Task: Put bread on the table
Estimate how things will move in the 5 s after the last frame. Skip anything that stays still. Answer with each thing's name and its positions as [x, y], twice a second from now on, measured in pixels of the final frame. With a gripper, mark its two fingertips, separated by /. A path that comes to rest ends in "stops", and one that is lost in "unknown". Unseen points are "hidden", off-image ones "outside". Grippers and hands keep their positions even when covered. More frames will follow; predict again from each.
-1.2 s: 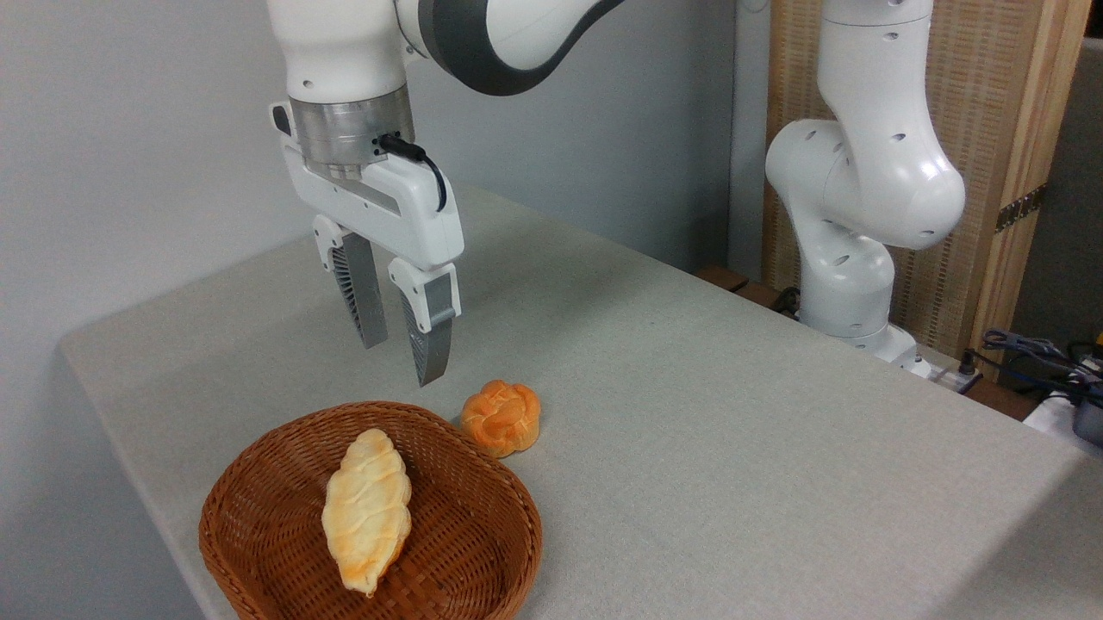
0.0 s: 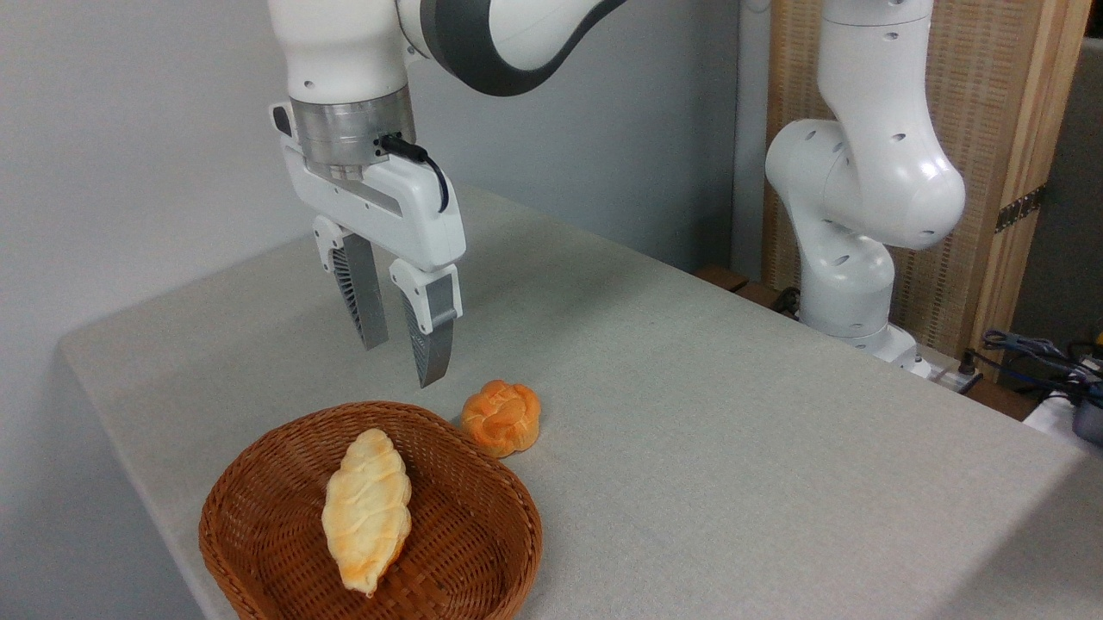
long pale bread: [367, 510] [367, 510] [367, 510] [367, 510] [368, 510] [369, 511] [370, 512] [356, 491] [341, 470] [347, 440] [445, 387]
robot gripper: [376, 343]/[431, 381] [365, 347]/[421, 386] [355, 351]/[410, 391] [332, 434]/[406, 465] [323, 474]/[405, 500] [324, 487]/[405, 510] [326, 499]/[405, 520] [317, 473]/[386, 495] [308, 447]/[367, 470] [321, 412]/[369, 435] [423, 358]/[464, 381]

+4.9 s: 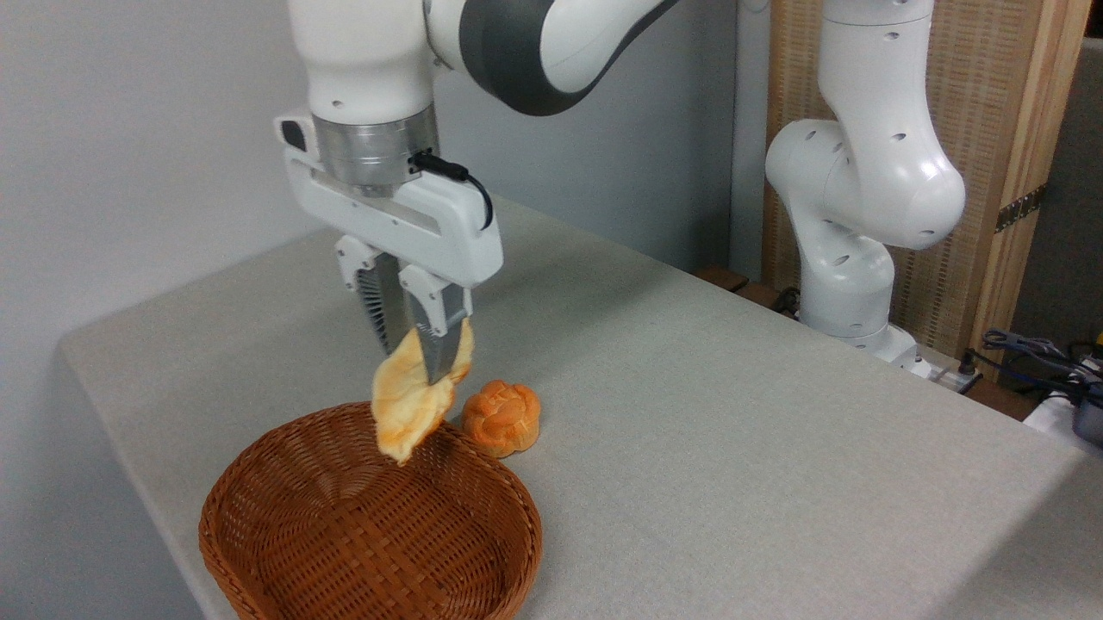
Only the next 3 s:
long pale bread: [419, 386] [550, 393] [557, 400] [564, 407] [571, 410] stops
robot gripper: [396, 356]/[438, 379] [527, 363]/[567, 387] [524, 362]/[572, 395] [521, 361]/[576, 402] [474, 352]/[533, 399] [395, 341]/[452, 389] [377, 344]/[434, 391]

